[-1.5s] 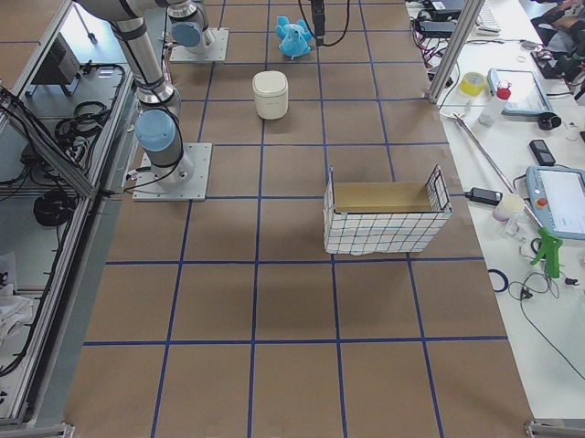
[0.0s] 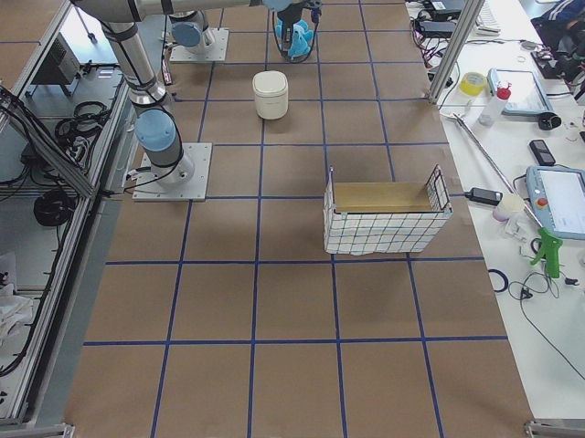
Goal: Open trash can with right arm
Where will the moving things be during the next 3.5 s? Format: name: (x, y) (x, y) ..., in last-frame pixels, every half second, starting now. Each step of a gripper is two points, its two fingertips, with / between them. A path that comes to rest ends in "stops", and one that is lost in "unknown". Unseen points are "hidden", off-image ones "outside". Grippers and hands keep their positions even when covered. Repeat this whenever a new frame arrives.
white trash can lid: (270, 81) (270, 81) (270, 80) (269, 75) (269, 70) stops
black robot gripper: (286, 49)/(286, 47) (273, 80)/(273, 78) (274, 82)/(274, 80) (287, 75)/(287, 73) (304, 66)/(304, 64) (316, 60)/(316, 58) stops

